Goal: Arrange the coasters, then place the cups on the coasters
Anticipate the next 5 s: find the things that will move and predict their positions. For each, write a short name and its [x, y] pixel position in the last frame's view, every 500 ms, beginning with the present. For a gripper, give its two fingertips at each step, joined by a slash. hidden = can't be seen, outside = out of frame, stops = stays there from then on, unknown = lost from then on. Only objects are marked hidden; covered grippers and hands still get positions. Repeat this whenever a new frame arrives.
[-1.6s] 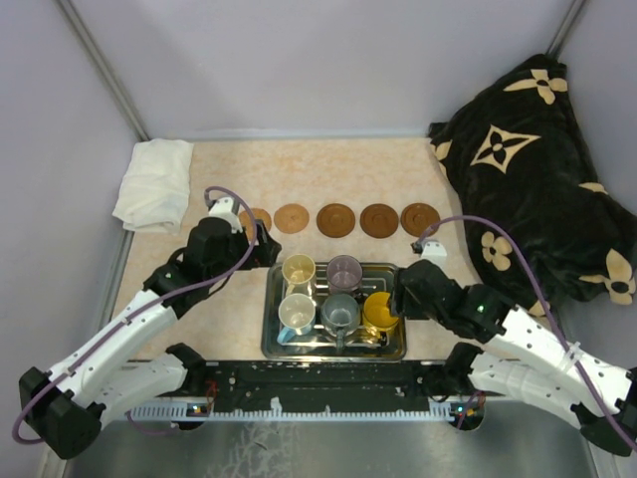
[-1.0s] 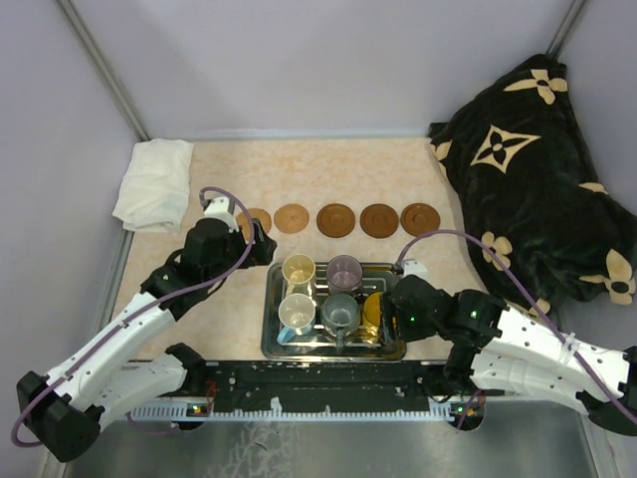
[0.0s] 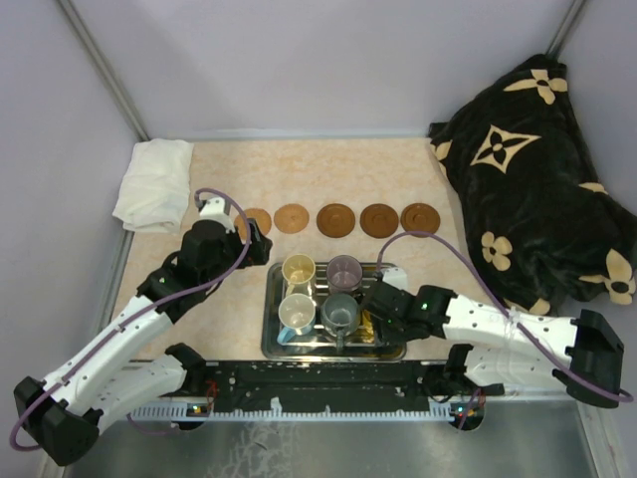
yellow glass cup: [380, 313] [379, 310] [379, 308] [378, 303] [379, 290] [383, 265] [395, 217] [412, 198] hidden hidden [422, 207]
robot's right gripper: [378, 337]/[396, 334] [382, 334]/[392, 332] [383, 325]/[394, 324] [381, 318]/[392, 317] [385, 313]/[389, 313] [382, 291]/[387, 290] [395, 241]/[399, 241] [410, 215]/[414, 215] [410, 205]/[414, 205] [420, 217]/[424, 217] [420, 223]/[424, 223]

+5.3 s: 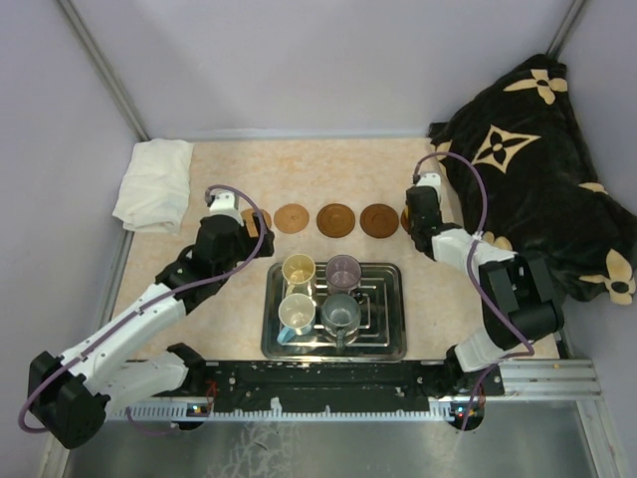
robot's right gripper: [421, 222]/[425, 222] [424, 227]/[428, 227] [422, 225]/[426, 226] [423, 226]/[427, 226] [424, 227]/[428, 227] [421, 226]/[432, 226] [415, 222]/[442, 223] [408, 212]/[437, 215] [382, 262]/[398, 260] [365, 282]/[380, 278] [355, 293]/[369, 287]

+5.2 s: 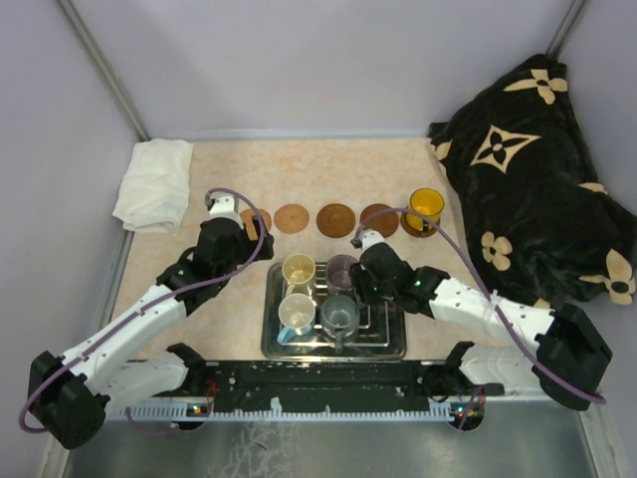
purple glass cup: [342, 274] [342, 273] [343, 272] [347, 254] [352, 227] hidden hidden hidden hidden hidden hidden
robot's right gripper: [354, 295]/[368, 289] [351, 294]/[364, 288] [352, 292]/[360, 288] [357, 288]/[360, 287] [361, 251]/[365, 249] [379, 222]/[383, 222] [382, 220]/[386, 220] [384, 225]/[388, 224] stops

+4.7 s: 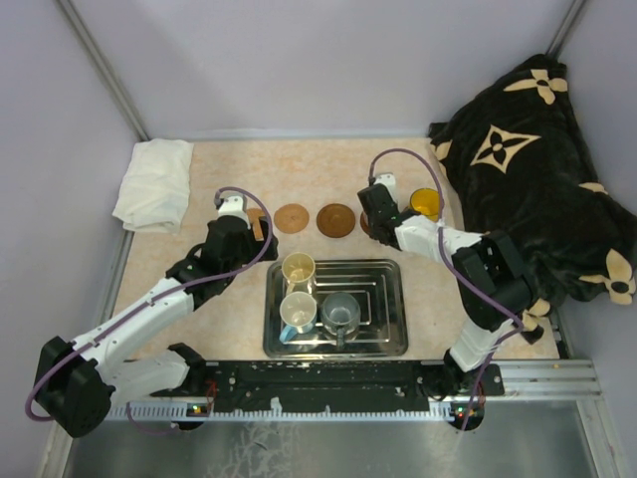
robot's right gripper: [381, 228]/[385, 228] [381, 228]/[386, 228] [375, 225]/[394, 224] [377, 219]/[401, 219] [356, 272]/[382, 268] [340, 324]/[365, 315] [333, 338]/[350, 331] [334, 338]/[346, 335] [340, 336]/[351, 334] [344, 332]/[349, 331] [352, 323]/[357, 321]

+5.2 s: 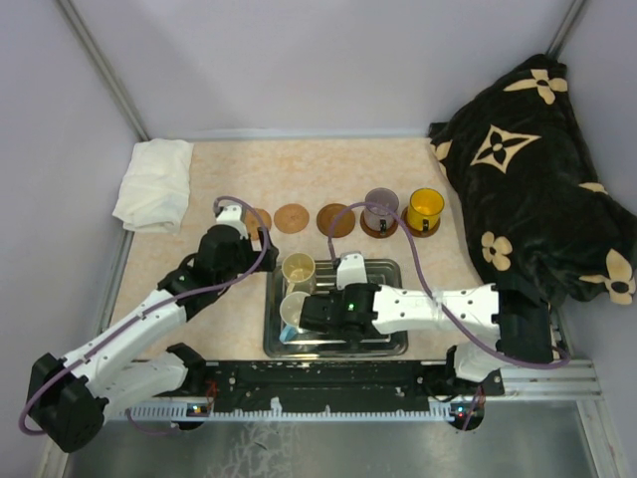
robot's right gripper: [355, 309]/[360, 308] [361, 259]/[366, 258] [351, 225]/[357, 224] [330, 210]/[335, 209] [333, 214]/[337, 213] [336, 219]/[341, 219] [335, 221]/[340, 221] [335, 221]/[340, 221] [334, 223]/[339, 222] [326, 228]/[345, 225] [320, 224]/[344, 220]

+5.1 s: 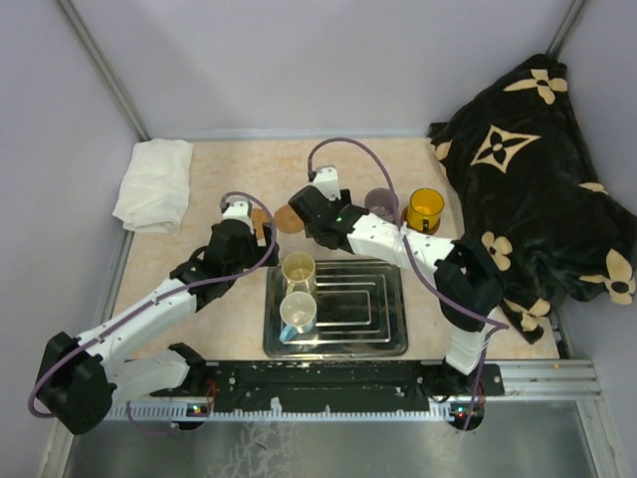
robot's left gripper: [244, 247]/[277, 247] [249, 251]/[281, 253] [250, 271]/[280, 272] [253, 283]/[282, 284] [259, 295]/[288, 297] [251, 306]/[280, 307] [253, 316]/[283, 318] [273, 333]/[287, 337] [271, 330]/[293, 337] [273, 328]/[293, 334] [285, 331]/[290, 332]
robot's right gripper: [319, 222]/[343, 218] [333, 214]/[354, 214] [333, 234]/[344, 233] [324, 247]/[335, 245] [330, 248]/[343, 246] [347, 241]/[360, 240] stops

